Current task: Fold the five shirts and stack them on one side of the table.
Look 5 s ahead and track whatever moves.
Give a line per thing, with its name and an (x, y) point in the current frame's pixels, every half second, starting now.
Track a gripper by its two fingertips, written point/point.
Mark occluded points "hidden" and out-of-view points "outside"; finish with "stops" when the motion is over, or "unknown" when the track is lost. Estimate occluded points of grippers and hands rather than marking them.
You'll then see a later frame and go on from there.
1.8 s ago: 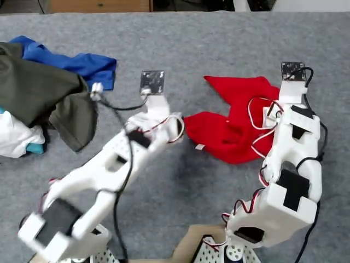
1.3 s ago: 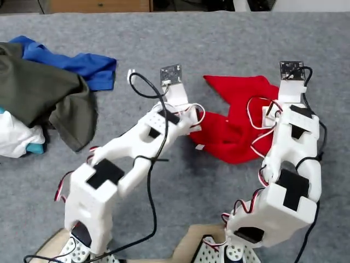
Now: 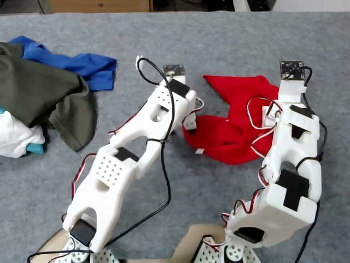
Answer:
red t-shirt: (240, 122) (234, 115) (218, 103) (200, 109) (183, 115) (174, 122) (171, 125) stops
left gripper: (187, 130)/(183, 130) (170, 118)/(166, 118) (109, 96)/(106, 97) (94, 121)/(90, 121) (80, 145)/(75, 146) (64, 160)/(59, 161) (59, 168)/(54, 169) (60, 173)/(56, 174) (62, 179)/(58, 179) (64, 181)/(60, 181) (67, 181)/(63, 181)
right gripper: (270, 131)/(275, 132) (269, 130)/(273, 131) (262, 129)/(267, 129) (250, 124)/(257, 121) (237, 119)/(247, 112) (240, 112)/(251, 106) (229, 108)/(240, 102) (206, 106)/(216, 100) (183, 105)/(192, 98) (191, 99)/(201, 91) (200, 105)/(209, 98)

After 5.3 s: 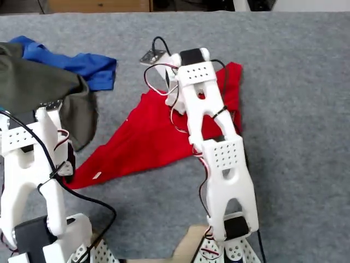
red t-shirt: (171, 127) (171, 127) (171, 127) (171, 128) (174, 136) (177, 143) stops
left gripper: (70, 181)/(66, 182) (70, 181)/(66, 182) (70, 181)/(66, 182) (70, 181)/(66, 182) (81, 183)/(76, 184) (87, 186)/(83, 186) (89, 188)/(85, 188) (90, 190)/(86, 191) stops
right gripper: (183, 114)/(191, 107) (200, 117)/(206, 112) (207, 117)/(212, 113) (201, 112)/(205, 109) (236, 150)/(241, 146) (253, 173)/(260, 162) (242, 157)/(255, 143) (234, 153)/(248, 140) (227, 154)/(241, 141) (220, 154)/(234, 141) (221, 153)/(233, 141)

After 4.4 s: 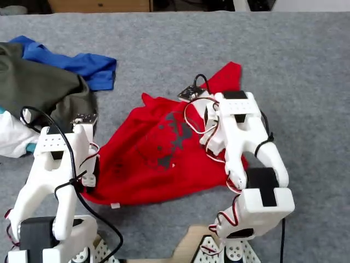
right gripper: (220, 154)/(234, 141) (220, 153)/(233, 141) (221, 152)/(232, 141) (222, 150)/(232, 141) (222, 149)/(232, 140) (224, 147)/(235, 137) (229, 146)/(243, 130) (233, 145)/(252, 123) (232, 144)/(253, 120) (228, 143)/(248, 121) (236, 138)/(244, 128)

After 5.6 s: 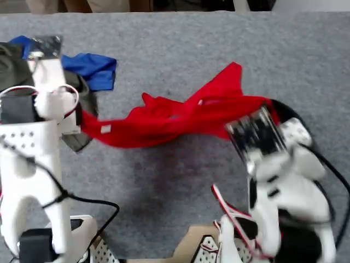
red t-shirt: (190, 114) (202, 103) (189, 164) (190, 136) (178, 105) (175, 112) (175, 127) (173, 140) (173, 142) stops
left gripper: (80, 116)/(75, 117) (33, 82)/(27, 83) (10, 110)/(4, 111) (45, 88)/(38, 89) (73, 46)/(68, 48) (83, 60)/(78, 61) (89, 91)/(84, 92) (92, 135)/(87, 135) (92, 152)/(87, 153) (100, 160)/(83, 159) (102, 141)/(84, 142)
right gripper: (269, 107)/(273, 103) (337, 77)/(346, 83) (344, 166)/(349, 165) (323, 64)/(333, 64) (274, 9)/(283, 8) (262, 39)/(270, 37) (259, 88)/(265, 84) (252, 142)/(257, 138) (250, 164)/(255, 159) (244, 175)/(256, 156) (244, 159)/(259, 140)

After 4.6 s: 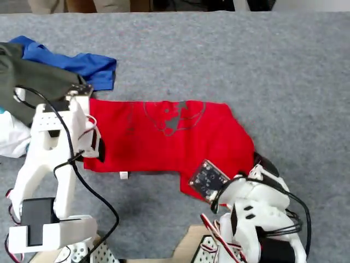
left gripper: (102, 161)/(82, 159) (102, 136)/(84, 138) (101, 123)/(86, 127) (94, 124)/(84, 127) (89, 114)/(81, 117) (94, 107)/(86, 110) (91, 111)/(86, 113) (89, 105)/(83, 107) (97, 131)/(91, 133) (92, 143)/(85, 144) (86, 154)/(80, 156)
right gripper: (243, 178)/(256, 155) (245, 154)/(259, 136) (240, 132)/(255, 118) (234, 116)/(248, 105) (243, 113)/(256, 103) (248, 126)/(260, 116) (253, 141)/(261, 133) (261, 134)/(270, 126) (246, 175)/(255, 159) (239, 184)/(245, 169) (232, 192)/(236, 179)

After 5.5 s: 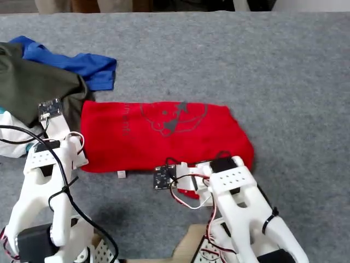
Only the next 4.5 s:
red t-shirt: (172, 144) (171, 141) (167, 136) stops
left gripper: (80, 165)/(74, 167) (80, 165)/(74, 167) (80, 165)/(74, 167) (81, 165)/(75, 167) (81, 165)/(75, 167) (80, 165)/(74, 167) (82, 146)/(71, 149) (91, 139)/(75, 144) (96, 142)/(78, 147) (101, 145)/(81, 150)
right gripper: (224, 201)/(226, 190) (229, 184)/(230, 179) (221, 144)/(223, 139) (216, 131)/(218, 122) (223, 125)/(226, 110) (241, 125)/(253, 115) (245, 126)/(256, 122) stops

